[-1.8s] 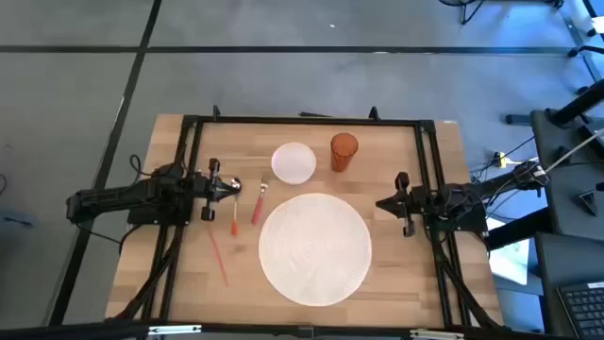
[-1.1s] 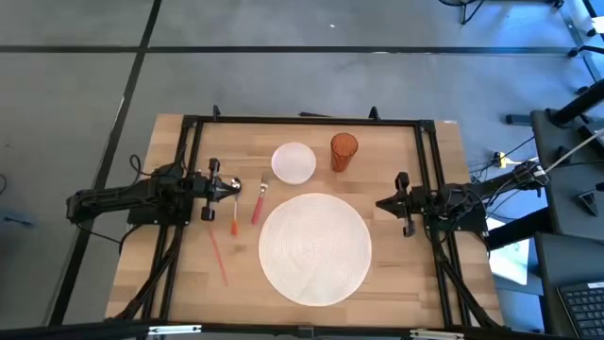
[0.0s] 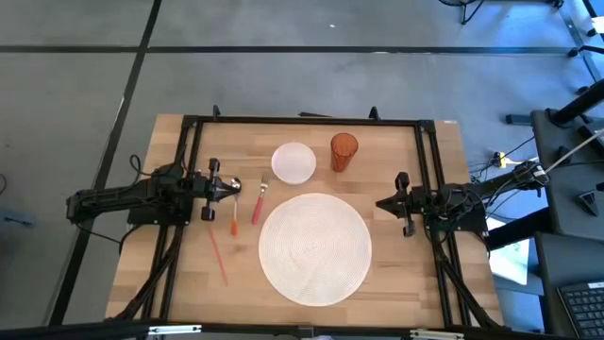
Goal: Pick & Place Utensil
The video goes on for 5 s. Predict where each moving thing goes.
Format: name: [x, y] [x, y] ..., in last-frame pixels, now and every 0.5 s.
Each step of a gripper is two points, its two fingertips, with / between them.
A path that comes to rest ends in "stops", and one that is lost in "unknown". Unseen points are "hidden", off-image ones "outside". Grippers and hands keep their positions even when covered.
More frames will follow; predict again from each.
robot's left gripper: [240, 192]/[240, 192] [240, 192]/[240, 192] [240, 192]/[240, 192] [240, 192]/[240, 192] [239, 189]/[239, 189] [233, 184]/[233, 184] [234, 158]/[234, 158] [268, 162]/[268, 163] [292, 162]/[292, 163] [290, 176]/[287, 187] [296, 171]/[294, 184]

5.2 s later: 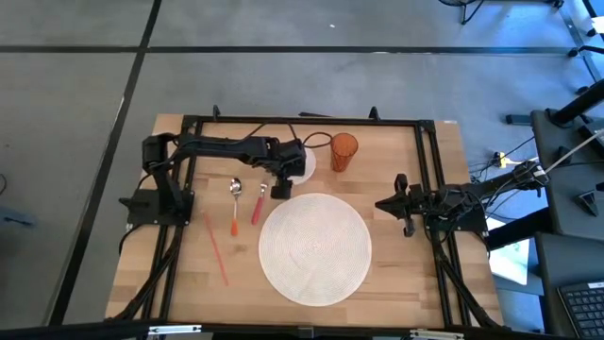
white bowl: [293, 162] [293, 162] [292, 163] [292, 167] [305, 203] [313, 228] [317, 244] stops
robot's left gripper: [294, 172]/[292, 184] [293, 173]/[292, 186] [295, 173]/[294, 183] [289, 190]/[289, 190] [299, 236]/[299, 236] [306, 261]/[306, 261] [309, 263]/[309, 263] [308, 266]/[307, 268] [299, 255]/[294, 263] [273, 179]/[273, 180] [242, 176]/[242, 176]

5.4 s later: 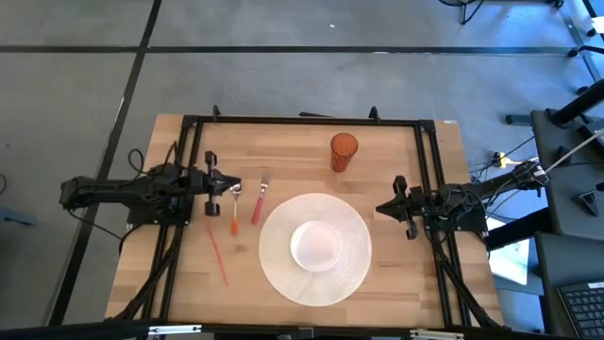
orange translucent cup: [343, 152] [343, 152] [343, 152] [343, 152] [343, 152] [343, 152] [343, 152] [349, 154] [360, 186] [360, 201] [357, 209]
robot's right gripper: [376, 210]/[376, 209] [376, 191]/[376, 190] [373, 150]/[373, 150] [340, 149]/[342, 143] [338, 164]/[340, 147] [338, 163]/[341, 146] [340, 163]/[341, 154] [346, 161]/[346, 161] [357, 186]/[357, 186] [361, 221]/[361, 220] [356, 229]/[356, 228]

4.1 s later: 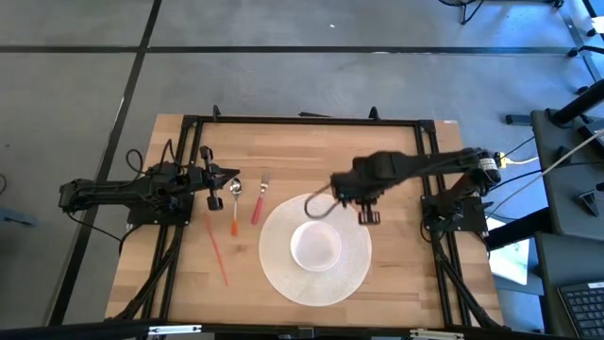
orange translucent cup: [362, 194] [359, 202] [357, 211] [355, 216] stops
robot's left gripper: [240, 171]/[240, 171] [240, 171]/[240, 172] [240, 171]/[240, 171] [240, 171]/[240, 171] [240, 171]/[240, 171] [240, 171]/[240, 171] [240, 170]/[240, 171] [240, 170]/[240, 170] [240, 171]/[240, 171] [242, 172]/[242, 172] [254, 183]/[255, 183]
robot's right gripper: [358, 195]/[358, 194] [362, 224]/[362, 223] [356, 229]/[356, 228] [357, 232]/[356, 226] [370, 209]/[370, 200] [379, 202]/[378, 202] [383, 198]/[383, 198] [385, 192]/[385, 192] [382, 199]/[382, 199] stops

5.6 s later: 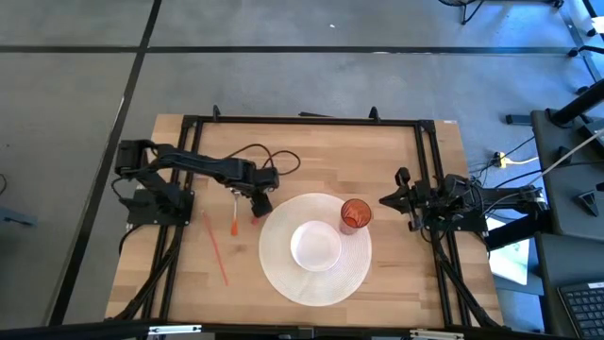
pink-handled fork: [260, 199] [259, 198] [260, 198] hidden hidden hidden [277, 190] hidden [286, 187] [296, 212] [300, 220]
robot's left gripper: [260, 190]/[263, 199] [257, 194]/[261, 202] [261, 198]/[261, 200] [274, 188]/[274, 188] [274, 188]/[274, 190] [276, 186]/[277, 196] [274, 187]/[275, 195] [274, 176]/[274, 177] [285, 184]/[284, 185] [302, 216]/[300, 216] [304, 222]/[303, 221]

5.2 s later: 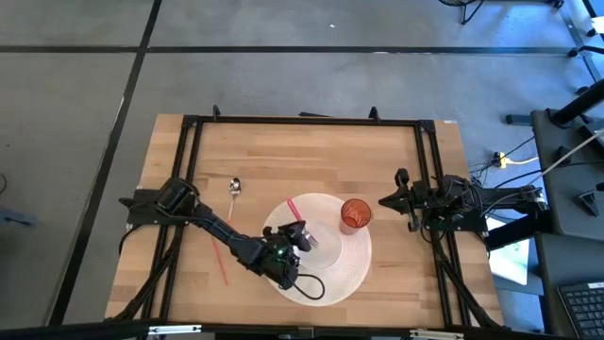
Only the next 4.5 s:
pink-handled fork: [302, 223] [313, 235] stops
orange-handled spoon: [231, 206] [231, 206] [231, 206] [231, 206] [231, 206] [231, 206] hidden hidden hidden [261, 198]
robot's left gripper: [305, 222]/[303, 221] [306, 219]/[301, 218] [255, 183]/[256, 190] [238, 194]/[239, 196] [231, 203]/[235, 210] [233, 199]/[237, 205] [239, 198]/[239, 201] [249, 197]/[249, 197] [263, 198]/[263, 198] [273, 196]/[273, 197]

